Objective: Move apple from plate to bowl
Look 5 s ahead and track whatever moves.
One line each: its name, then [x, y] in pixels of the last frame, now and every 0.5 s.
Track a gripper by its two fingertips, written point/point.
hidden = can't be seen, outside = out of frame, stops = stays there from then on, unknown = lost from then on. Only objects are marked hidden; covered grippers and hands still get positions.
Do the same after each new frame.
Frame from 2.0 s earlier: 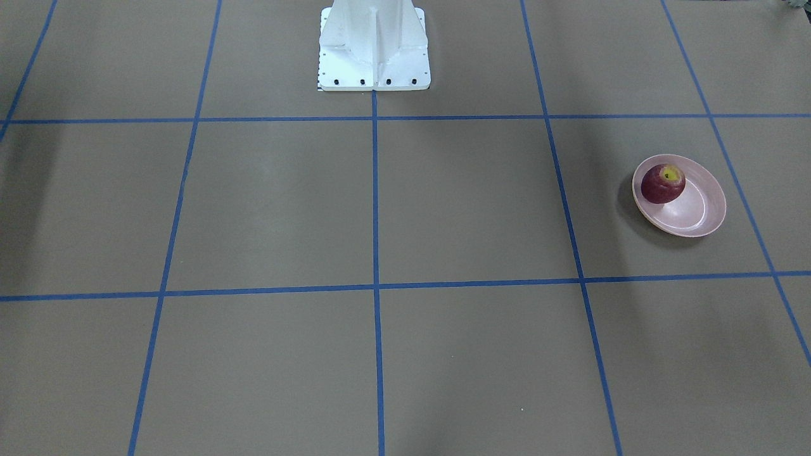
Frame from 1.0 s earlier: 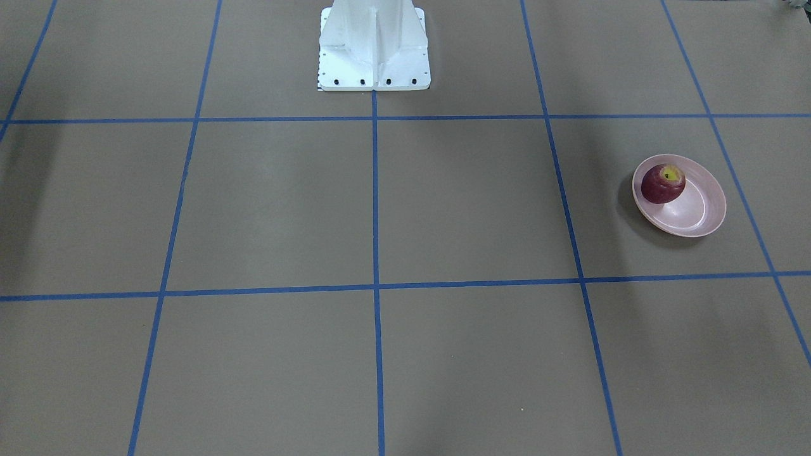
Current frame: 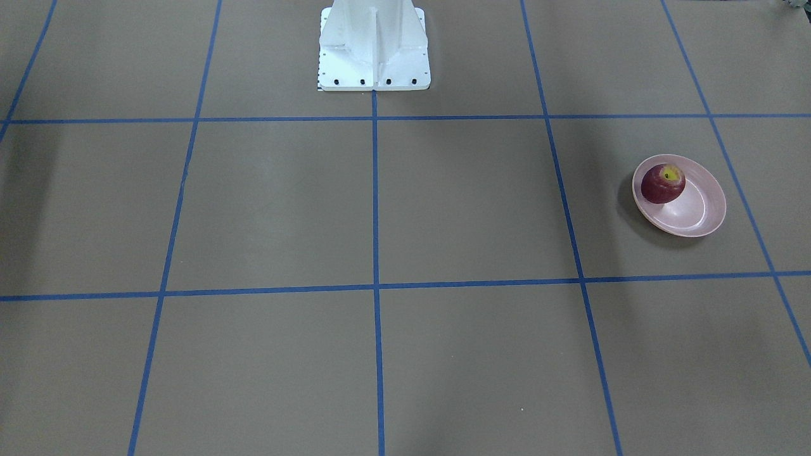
small pink bowl: hidden hidden hidden hidden hidden hidden hidden hidden hidden [303, 262] [332, 253]
robot's right gripper: outside outside outside outside outside outside outside outside [88, 319]/[86, 320] [276, 268]/[275, 269] [340, 233]/[338, 234]

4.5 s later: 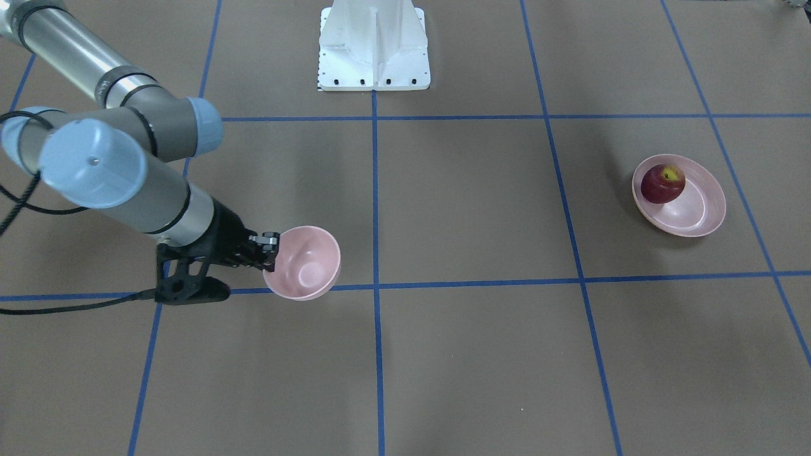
small pink bowl: [302, 262] [331, 254] [360, 245] [375, 241] stops
robot's left gripper: outside outside outside outside outside/[804, 227] [723, 200]/[683, 201] [688, 185]/[649, 186] stops
robot's right gripper: [271, 271]/[269, 272] [338, 234]/[336, 234] [350, 242]/[348, 242] [358, 245]/[346, 246] [358, 252]/[312, 256] [292, 277]/[242, 277] [264, 278]/[214, 279] [262, 278]/[212, 279] stops

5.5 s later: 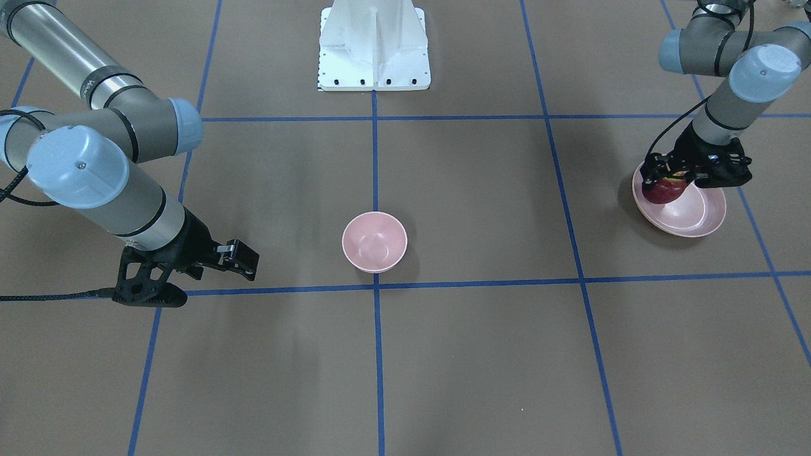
red apple: [664, 184] [611, 185] [557, 185] [495, 193] [397, 226] [375, 237] stops
robot's left gripper: [679, 187]/[643, 189] [674, 172]/[640, 173] [618, 175]/[580, 178] [512, 190]/[472, 196] [417, 218]/[376, 227] [399, 243]/[360, 252] [393, 236]/[357, 246] [391, 234]/[354, 243] [391, 238]/[354, 246] [397, 241]/[352, 251] [413, 240]/[366, 245]
robot's right gripper: [256, 278]/[206, 278] [255, 273]/[206, 274] [248, 271]/[199, 272] [231, 267]/[182, 269] [217, 269]/[167, 271] [214, 270]/[164, 272] [214, 271]/[163, 273] [213, 271]/[163, 273] [213, 272]/[163, 274] [209, 274]/[158, 277] [206, 277]/[154, 280]

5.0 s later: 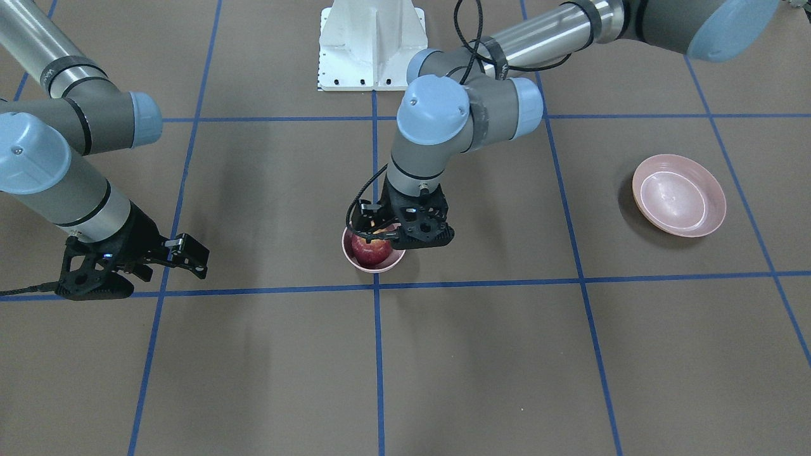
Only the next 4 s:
robot's left gripper: [419, 239]/[371, 244] [528, 233]/[478, 231] [735, 262]/[676, 254] outside outside outside outside stops
robot's right gripper: [206, 277]/[155, 280] [187, 286]/[134, 289] [67, 308]/[4, 312] outside outside outside outside stops

